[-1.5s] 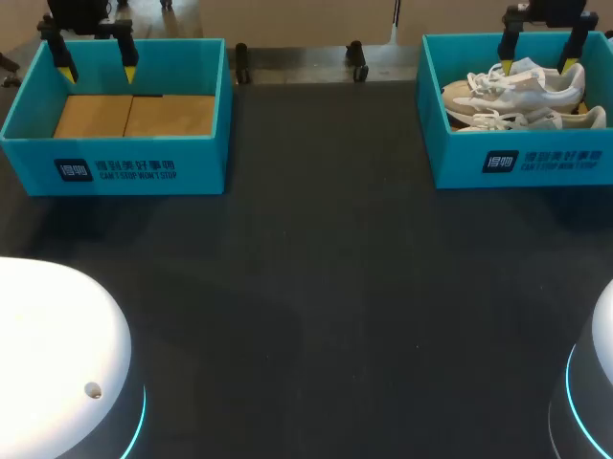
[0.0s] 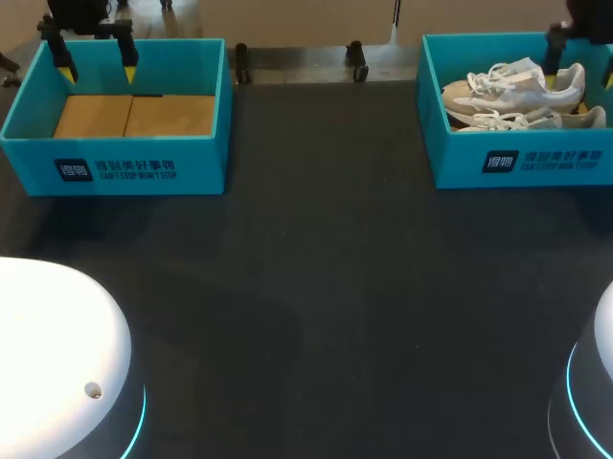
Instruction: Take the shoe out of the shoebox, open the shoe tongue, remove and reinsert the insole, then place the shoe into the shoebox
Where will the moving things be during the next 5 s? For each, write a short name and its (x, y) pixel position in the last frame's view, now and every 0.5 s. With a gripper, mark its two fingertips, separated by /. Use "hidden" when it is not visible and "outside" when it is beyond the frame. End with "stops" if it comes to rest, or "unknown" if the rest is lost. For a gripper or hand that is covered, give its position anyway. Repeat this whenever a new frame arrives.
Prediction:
robot's right gripper: (552, 90)/(601, 88) (559, 100)/(607, 98) (566, 111)/(611, 109) (574, 118)/(611, 116) (576, 121)/(611, 119) (575, 128)/outside (574, 133)/(611, 132) (573, 141)/(608, 139) (574, 144)/(604, 143) (586, 145)/(597, 145) (589, 138)/(600, 138)

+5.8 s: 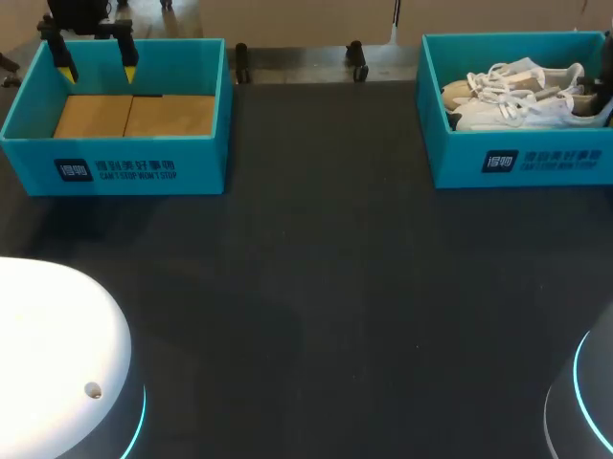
white sneaker: (532, 117) (532, 113) (534, 103) (537, 91) (539, 82) (540, 75) (534, 85) (518, 107) (516, 113) (477, 152) (449, 188)
robot's right gripper: (598, 125)/(604, 126) (600, 125)/(606, 126) (603, 120)/(609, 121) (611, 103)/outside outside outside outside (607, 113)/outside (605, 117)/(611, 117) (565, 158)/(573, 158) (531, 208)/(538, 209)

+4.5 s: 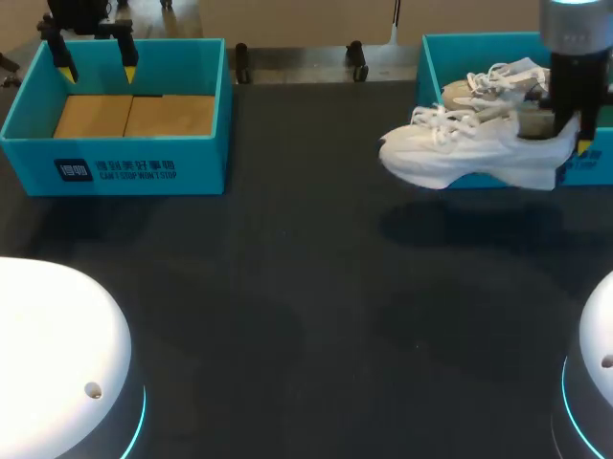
white sneaker: (479, 149) (451, 186) (429, 211) (406, 238) (381, 274) (363, 301) (346, 314) (338, 320) (335, 325) stops
robot's right gripper: (567, 154)/(574, 155) (532, 207)/(540, 208) (529, 208)/(536, 208) (493, 238)/(500, 239) (477, 268)/(485, 268) (458, 289)/(466, 289) (442, 298)/(449, 298) (431, 308)/(437, 309) (420, 313)/(437, 313) (399, 296)/(455, 295) (434, 269)/(488, 256)

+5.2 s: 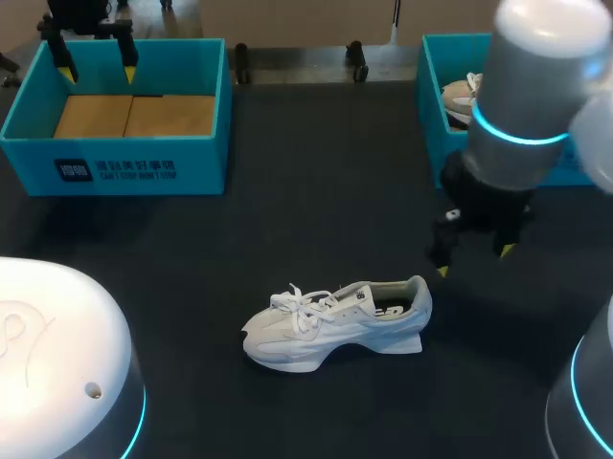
robot's right gripper: (443, 272)/(493, 254) (475, 275)/(509, 254) (493, 281)/(496, 257) (482, 304)/(485, 269) (490, 311)/(494, 273) (475, 324)/(479, 283) (459, 319)/(459, 279) (456, 320)/(453, 280) (453, 325)/(448, 285) (440, 323)/(436, 284) (434, 325)/(431, 284)

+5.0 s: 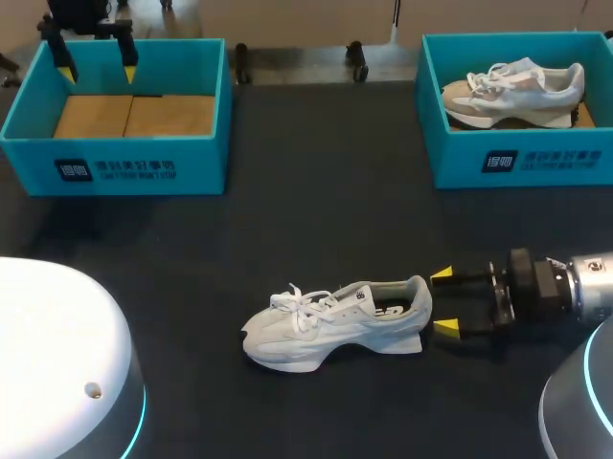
robot's right gripper: (434, 325)/(431, 284) (425, 329)/(423, 287) (421, 332)/(418, 288) (415, 333)/(411, 289) (409, 334)/(405, 291) (409, 334)/(403, 293) (403, 337)/(396, 295) (396, 338)/(388, 297) (394, 337)/(387, 299) (390, 334)/(387, 296) (387, 337)/(387, 299)

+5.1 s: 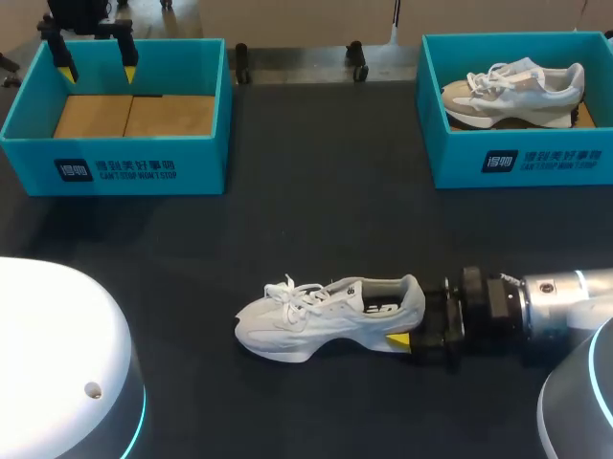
robot's left gripper: (78, 80)/(128, 79) (78, 80)/(128, 79) (131, 100)/(185, 101) (168, 122)/(223, 122) (172, 126)/(227, 126) (215, 170)/(273, 173) (255, 209)/(314, 215) (263, 221)/(322, 228) (287, 254)/(346, 263) (299, 270)/(356, 281) (315, 274)/(369, 288)

